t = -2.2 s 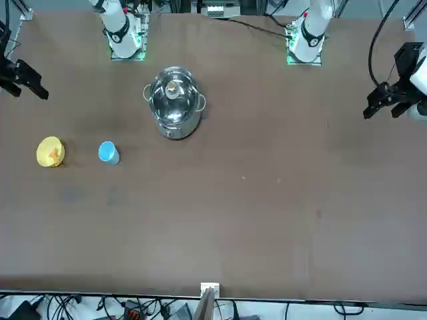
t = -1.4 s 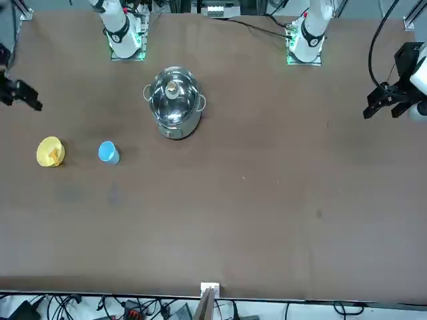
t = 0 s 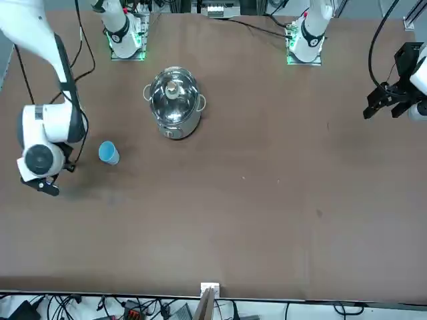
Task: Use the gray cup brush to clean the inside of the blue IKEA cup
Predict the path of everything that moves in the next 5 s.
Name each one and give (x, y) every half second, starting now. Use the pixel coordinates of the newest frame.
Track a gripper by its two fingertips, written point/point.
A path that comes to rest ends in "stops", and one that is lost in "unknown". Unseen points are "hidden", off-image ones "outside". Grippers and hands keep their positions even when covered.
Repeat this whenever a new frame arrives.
orange cup brush: hidden hidden hidden hidden hidden hidden hidden hidden (58, 156) (85, 157) (93, 155)
left gripper: (72, 169)/(53, 167) (71, 167)/(53, 165) (70, 164)/(53, 163) (67, 163)/(53, 162) (63, 163)/(54, 162) (60, 163)/(55, 162) (59, 163)/(54, 162) (56, 165)/(52, 163) (61, 169)/(57, 164) (82, 162)/(79, 158) (90, 159)/(88, 155)

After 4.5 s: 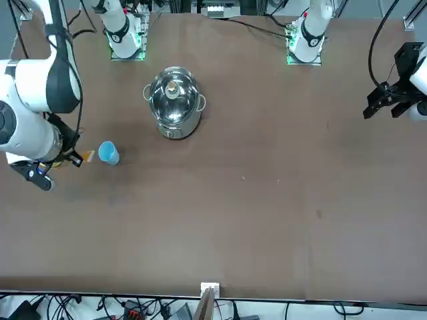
orange cup brush: (85, 157) (93, 155) (101, 152) (107, 150) (103, 146) (101, 151) (104, 151) (106, 150) (107, 151) (104, 157) (101, 163)
left gripper: (82, 162)/(79, 158) (90, 159)/(88, 155) (99, 155)/(97, 151) (105, 153)/(103, 149) (101, 151)/(101, 147) (97, 155)/(97, 151) (100, 155)/(99, 151) (103, 155)/(102, 151) (105, 157)/(103, 153) (101, 161)/(100, 157) (97, 166)/(96, 162)

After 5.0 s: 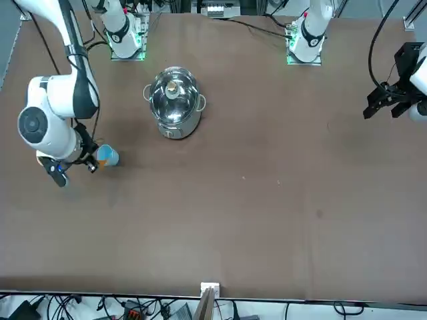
orange cup brush: (101, 163) (104, 155) (107, 147) (103, 145) (99, 153) (104, 156) (109, 155) (104, 148) (91, 149) (75, 148) (61, 149)
left gripper: (97, 166)/(96, 162) (101, 159)/(100, 155) (105, 152)/(103, 147) (100, 152)/(99, 146) (96, 157)/(95, 153) (101, 160)/(100, 155) (106, 159)/(106, 154) (102, 153)/(100, 148) (87, 154)/(85, 150) (69, 153)/(68, 148) (58, 154)/(56, 149)

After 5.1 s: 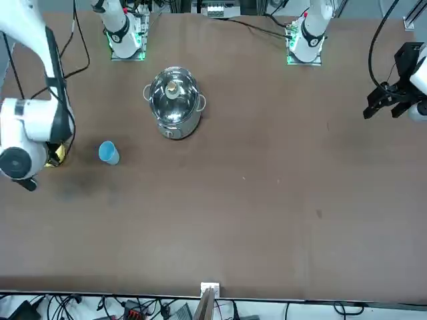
left gripper: (56, 155)/(53, 150) (55, 159)/(51, 155) (56, 160)/(52, 157) (60, 160)/(52, 158) (65, 159)/(50, 158) (58, 167)/(49, 148) (48, 158)/(34, 144) (42, 142)/(19, 140) (46, 127)/(21, 125) (49, 111)/(24, 110) (52, 100)/(25, 99)

